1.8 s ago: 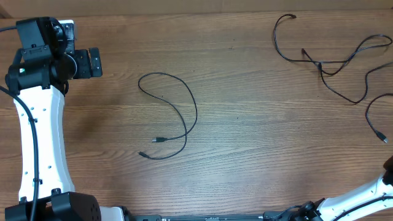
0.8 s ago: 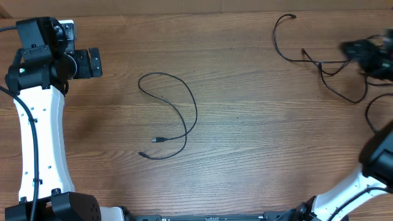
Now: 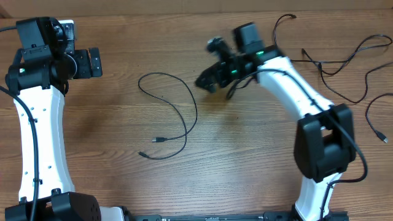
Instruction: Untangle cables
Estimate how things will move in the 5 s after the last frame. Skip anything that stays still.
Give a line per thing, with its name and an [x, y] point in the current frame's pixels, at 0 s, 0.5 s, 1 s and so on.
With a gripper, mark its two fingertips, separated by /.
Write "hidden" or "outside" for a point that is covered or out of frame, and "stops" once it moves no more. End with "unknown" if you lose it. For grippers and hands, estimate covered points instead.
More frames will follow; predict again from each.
short black USB cable: [171, 117] [171, 117] [171, 117] [171, 117] [171, 117] [171, 117] [171, 117] [171, 118] [171, 118] [183, 92] [227, 65]
robot's right gripper: [198, 83]/[216, 70] [161, 101]/[176, 81] [147, 113]/[159, 92] [147, 110]/[157, 93] [146, 111]/[156, 95] [147, 112]/[157, 96] [146, 111]/[156, 94] [147, 111]/[157, 95] [153, 103]/[153, 103] [162, 66]/[162, 66] [250, 38]/[250, 38]

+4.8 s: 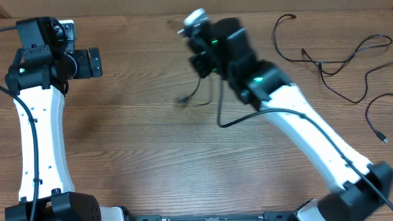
short black USB cable: [196, 64] [261, 66] [317, 77] [355, 98] [360, 102] [363, 108] [364, 115] stops
robot's right gripper: [196, 44]/[196, 44] [300, 44]/[300, 44] [366, 63]/[366, 63] outside outside outside outside outside [287, 30]/[321, 31] [271, 40]/[306, 38] [272, 40]/[306, 38]

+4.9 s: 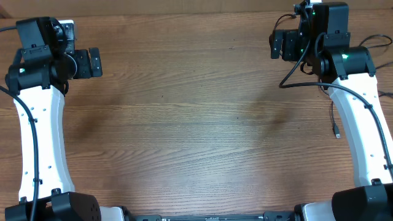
robot's left gripper: [61, 63]/[97, 60] [62, 62]/[98, 60] [79, 48]/[121, 53] [77, 58]/[125, 66] [86, 114]/[127, 115] [105, 129]/[138, 130] stops
robot's right gripper: [271, 40]/[306, 38] [272, 40]/[306, 38] [272, 40]/[306, 38] [272, 40]/[306, 38] [272, 40]/[306, 38] [272, 40]/[306, 38] [272, 40]/[306, 38] [272, 40]/[306, 38] [273, 40]/[308, 38] [281, 28]/[319, 26] [280, 59]/[314, 60]

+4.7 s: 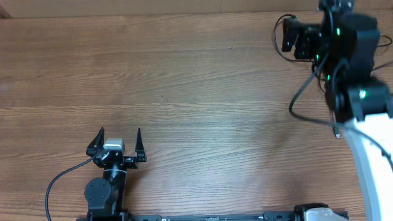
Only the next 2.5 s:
robot's right gripper: [286, 25]/[324, 25] [282, 79]/[314, 80] [279, 115]/[309, 116] [279, 123]/[309, 124] [282, 123]/[312, 122] [282, 123]/[312, 122]

